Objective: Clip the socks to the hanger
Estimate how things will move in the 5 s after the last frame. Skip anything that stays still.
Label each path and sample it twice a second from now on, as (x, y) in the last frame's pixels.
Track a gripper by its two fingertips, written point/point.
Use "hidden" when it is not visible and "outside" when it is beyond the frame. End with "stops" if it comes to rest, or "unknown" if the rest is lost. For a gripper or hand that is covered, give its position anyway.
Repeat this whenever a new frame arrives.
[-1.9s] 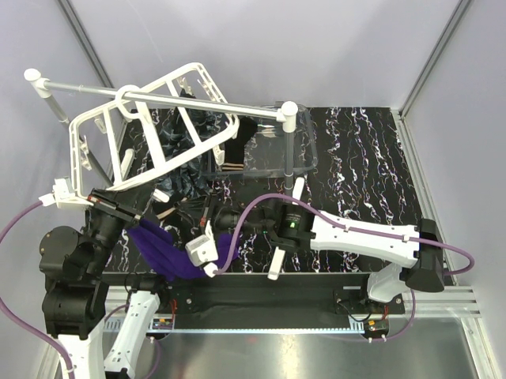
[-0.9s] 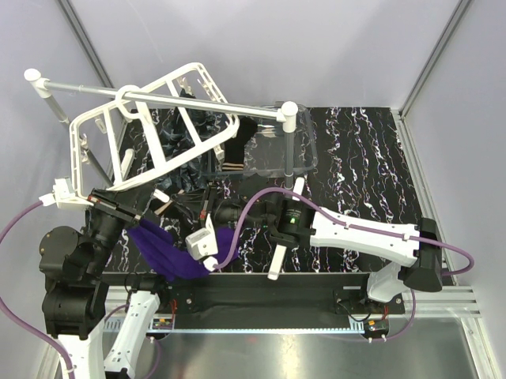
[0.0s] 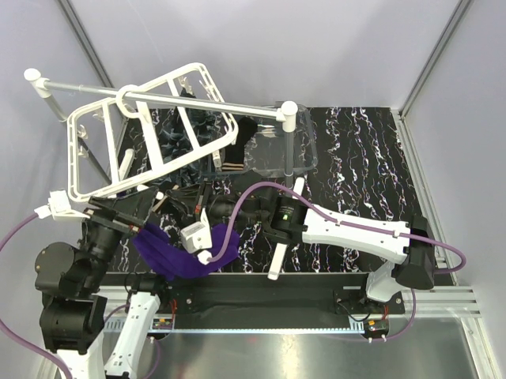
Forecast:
robot's left gripper: (146, 195)/(155, 186) (140, 221)/(150, 217) (141, 238)/(147, 245) (168, 201)/(173, 203) (177, 172)/(181, 172) (198, 179)/(203, 180) (191, 177)/(197, 178) (194, 175)/(199, 176) (212, 173)/(221, 172) (216, 171)/(226, 163) (212, 167)/(220, 156)
robot's right gripper: (166, 195)/(166, 195) (167, 197)/(166, 193) (171, 210)/(170, 185) (225, 211)/(231, 186) (228, 184)/(239, 163) (217, 166)/(228, 147) (215, 167)/(226, 151) (217, 160)/(220, 156) (220, 164)/(222, 161) (226, 162)/(227, 159) (226, 162)/(227, 159)

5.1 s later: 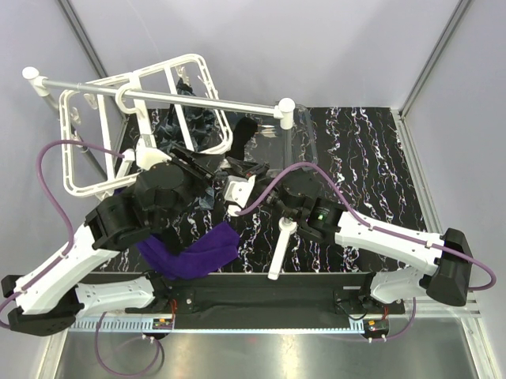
robot's left gripper: (211, 167)/(219, 156) (216, 165)/(222, 156) (215, 163)/(221, 155) (217, 161)/(223, 154) (210, 167)/(217, 154) (223, 170)/(228, 156) (218, 169)/(223, 158) (219, 164)/(225, 150) (217, 163)/(222, 150) stops

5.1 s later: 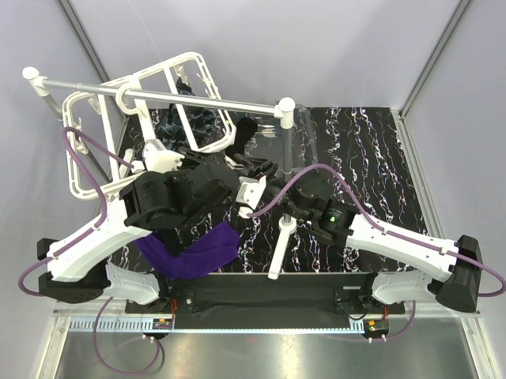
black sock with tan stripes: (238, 143) (238, 143) (238, 143) (238, 143) (238, 143) (238, 143) (238, 143) (243, 143) (256, 142) (270, 142) (270, 142)
robot's right gripper: (230, 167)/(235, 155) (258, 180)/(268, 160) (328, 143)/(353, 130) (336, 104)/(359, 104) (285, 110)/(291, 113) (245, 148)/(249, 148) (237, 164)/(238, 164) (235, 161)/(237, 161) (268, 157)/(272, 157) (276, 153)/(283, 153) (275, 147)/(285, 146)

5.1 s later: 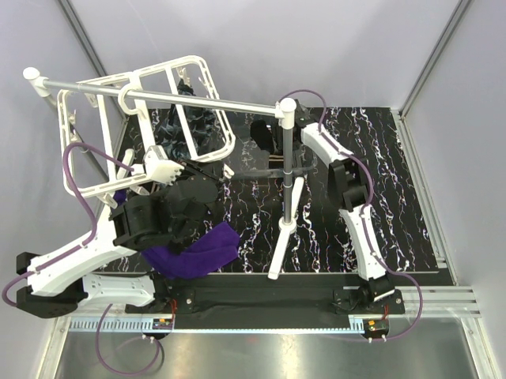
black sock with tan stripes: (270, 142) (267, 142) (285, 127) (323, 97) (333, 109) (312, 165) (313, 177) (343, 146) (305, 134) (288, 143) (279, 151)
robot's left gripper: (215, 167)/(218, 162) (215, 167)/(218, 162) (216, 167)/(219, 162) (218, 166)/(221, 162) (224, 167)/(228, 163) (227, 167)/(230, 162) (229, 167)/(232, 162) (230, 167)/(232, 163) (227, 169)/(230, 165) (224, 170)/(226, 166) (220, 173)/(223, 169)
robot's right gripper: (274, 152)/(284, 151) (277, 151)/(278, 151) (285, 142)/(285, 142) (332, 74)/(332, 74) (381, 106)/(381, 106) (334, 166)/(334, 166) (325, 166)/(325, 166) (356, 128)/(356, 128) (313, 121)/(313, 121) (282, 138)/(284, 145) (283, 133)/(297, 143)

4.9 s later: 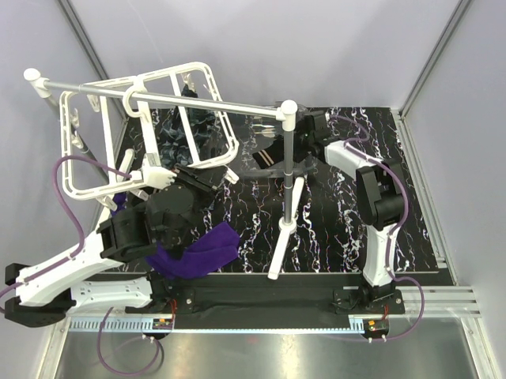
black sock with tan stripes: (280, 151) (278, 151) (277, 151) (277, 151) (277, 152) (274, 152) (274, 152) (277, 148) (289, 137) (317, 119) (328, 157)
robot's right gripper: (277, 137)/(286, 152) (293, 131)/(303, 122) (280, 154)/(281, 141) (270, 153)/(269, 139) (272, 162)/(270, 149) (269, 164)/(268, 155) (269, 162)/(269, 162) (272, 159)/(272, 159) (280, 131)/(280, 131) (306, 102)/(306, 102) (355, 132)/(355, 132)

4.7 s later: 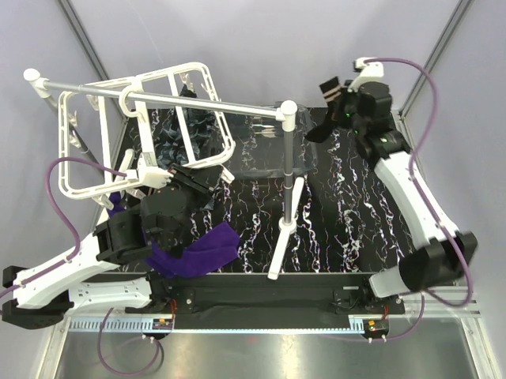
black sock with tan stripes: (166, 222) (167, 223) (167, 223) (167, 223) (167, 223) (167, 223) (167, 223) (167, 223) (166, 223) (165, 224) (164, 233)
black sock with tan stripes: (328, 112) (328, 186) (310, 229) (277, 237) (261, 221) (255, 206) (253, 204) (250, 202) (237, 196) (223, 189) (219, 199)
robot's left gripper: (216, 171)/(219, 167) (220, 170)/(223, 166) (220, 170)/(223, 166) (220, 170)/(223, 166) (220, 170)/(223, 166) (221, 171)/(224, 167) (222, 172)/(225, 168) (220, 177)/(226, 168) (213, 185)/(225, 166) (221, 203)/(235, 196) (226, 217)/(236, 220)
robot's right gripper: (335, 100)/(335, 100) (334, 168)/(334, 168) (313, 219)/(313, 219) (281, 224)/(281, 224) (265, 203)/(265, 203) (257, 193)/(257, 193) (254, 189)/(254, 189) (250, 186)/(250, 186) (244, 184)/(249, 181) (250, 200)/(269, 188) (280, 230)/(302, 220)

